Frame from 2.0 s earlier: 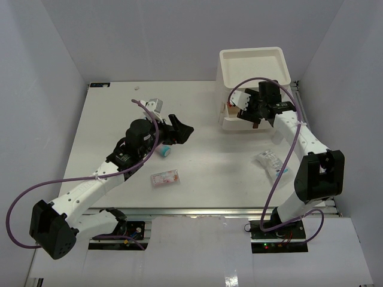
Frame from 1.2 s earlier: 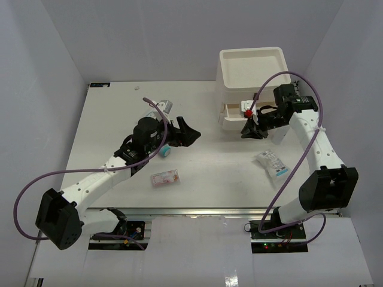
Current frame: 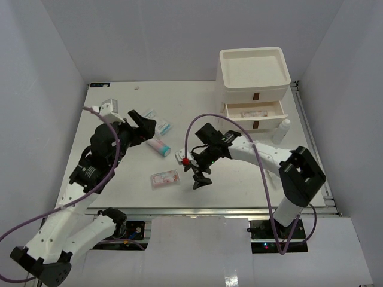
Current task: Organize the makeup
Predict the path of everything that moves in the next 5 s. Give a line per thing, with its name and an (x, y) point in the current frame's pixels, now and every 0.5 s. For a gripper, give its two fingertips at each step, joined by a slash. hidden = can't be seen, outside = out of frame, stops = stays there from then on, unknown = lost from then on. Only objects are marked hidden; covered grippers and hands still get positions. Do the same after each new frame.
pink makeup palette: (165, 178) (165, 178) (165, 181) (166, 186) (167, 190) (167, 190) (167, 190) (168, 189) (173, 180) (204, 146) (250, 109)
robot's left gripper: (136, 127)/(154, 120) (119, 141)/(137, 131) (118, 143)/(136, 133) (119, 143)/(137, 133) (120, 144)/(137, 134) (121, 144)/(138, 135) (121, 144)/(139, 135) (122, 145)/(139, 135) (124, 145)/(141, 135) (146, 144)/(162, 137) (170, 142)/(184, 137)
robot's right gripper: (193, 188)/(185, 172) (165, 185)/(162, 167) (165, 187)/(162, 170) (169, 193)/(163, 176) (171, 197)/(164, 181) (172, 195)/(164, 179) (173, 196)/(165, 180) (174, 197)/(166, 183) (173, 190)/(172, 188) (209, 137)/(209, 135) (261, 105)/(263, 102)

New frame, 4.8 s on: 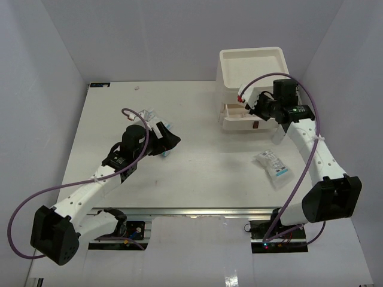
white drawer with brown tab: (254, 112) (254, 112) (255, 111) (255, 111) (255, 111) (255, 111) (255, 110) (253, 108) (251, 98) stops
white drawer with brown tab: (251, 119) (251, 119) (251, 118) (251, 118) (251, 118) (251, 118) (251, 118) (250, 116) (247, 110) stops
robot's left gripper: (164, 143)/(179, 138) (171, 140)/(185, 136) (174, 140)/(187, 136) (197, 104)/(209, 101) (218, 87)/(231, 84) (221, 81)/(229, 79) (222, 80)/(228, 79) (223, 80)/(228, 79) (225, 80)/(229, 79) (224, 81)/(229, 80) (202, 72)/(215, 69)
robot's right gripper: (251, 110)/(252, 108) (259, 107)/(260, 103) (257, 111)/(262, 93) (243, 139)/(251, 121) (245, 145)/(248, 135) (250, 142)/(253, 135) (253, 139)/(255, 134) (248, 131)/(249, 128) (249, 107)/(250, 103) (248, 105)/(252, 99) (247, 116)/(257, 110)

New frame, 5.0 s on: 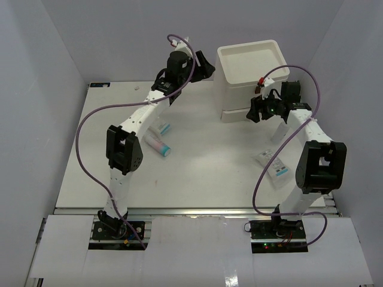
robot's left gripper: (202, 72)/(215, 69) (171, 111)/(185, 109) (164, 127)/(177, 122) (166, 127)/(179, 122) (167, 128)/(180, 123) (168, 127)/(181, 122) (170, 127)/(182, 122) stops
robot's right gripper: (247, 116)/(257, 110) (249, 118)/(261, 117) (249, 113)/(258, 113) (249, 112)/(253, 113) (249, 115)/(249, 115) (245, 117)/(255, 118) (247, 111)/(256, 113) (250, 110)/(251, 110) (250, 111)/(250, 111) (251, 114)/(251, 114) (252, 125)/(252, 125)

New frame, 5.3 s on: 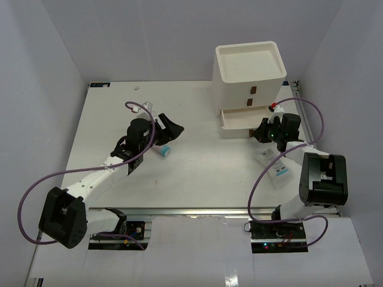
white bottle: hidden hidden (283, 129) (283, 129) (283, 129) (284, 129) (284, 129) (284, 120) hidden hidden (246, 115)
robot's left gripper: (171, 132)/(183, 127) (169, 135)/(181, 130) (164, 141)/(178, 134) (164, 141)/(177, 134) (163, 141)/(177, 135) (163, 143)/(176, 136) (163, 142)/(177, 135) (163, 143)/(177, 136) (161, 145)/(175, 138) (160, 146)/(174, 139) (159, 149)/(173, 140)
robot's right gripper: (252, 133)/(252, 133) (246, 128)/(255, 121) (265, 140)/(278, 128) (281, 140)/(296, 135) (276, 133)/(291, 128) (278, 126)/(289, 121) (279, 128)/(286, 125) (273, 113)/(279, 105) (253, 116)/(257, 106) (252, 117)/(254, 108) (246, 123)/(251, 108)

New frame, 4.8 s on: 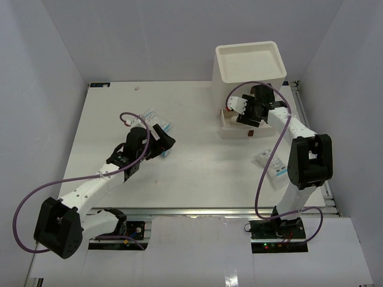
pink bottle with teal base: (157, 145) (157, 145) (157, 146) (155, 147) (156, 151) (191, 128) (225, 127) (230, 127) (231, 127) (257, 111) hidden
robot's left gripper: (159, 148)/(174, 140) (159, 151)/(173, 143) (157, 151)/(171, 142) (155, 156)/(165, 150) (152, 163)/(161, 158) (194, 146)/(201, 145) (222, 140)/(227, 141) (228, 140)/(233, 141) (226, 138)/(235, 139) (190, 128)/(204, 129) (181, 132)/(196, 131)
robot's right gripper: (250, 121)/(254, 107) (237, 123)/(243, 108) (242, 141)/(248, 128) (245, 138)/(251, 126) (244, 139)/(249, 127) (232, 136)/(234, 131) (227, 125)/(229, 124) (224, 122)/(226, 123) (226, 123)/(227, 122) (248, 108)/(256, 102) (253, 116)/(257, 107)

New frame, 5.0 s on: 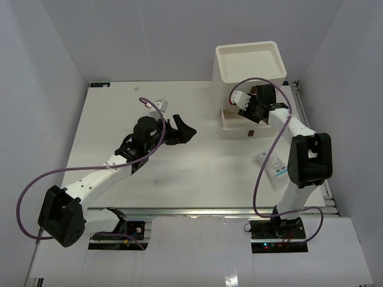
white drawer with brown tab: (249, 122) (249, 122) (249, 122) (249, 122) (249, 122) (249, 122) (249, 122) (248, 120) (246, 112) (245, 108) (245, 108)
robot's left gripper: (180, 131)/(195, 130) (178, 132)/(194, 130) (191, 115)/(205, 114) (211, 86)/(224, 84) (217, 77)/(227, 75) (220, 77)/(227, 76) (220, 77)/(227, 77) (220, 78)/(227, 77) (221, 78)/(227, 77) (220, 78)/(227, 77) (208, 77)/(223, 74)
robot's right gripper: (252, 116)/(257, 107) (250, 119)/(255, 105) (251, 108)/(253, 106) (252, 141)/(252, 141) (254, 146)/(254, 145) (254, 142)/(254, 141) (249, 136)/(249, 136) (250, 130)/(250, 130) (246, 119)/(246, 117) (244, 116)/(245, 114) (258, 127)/(269, 110)

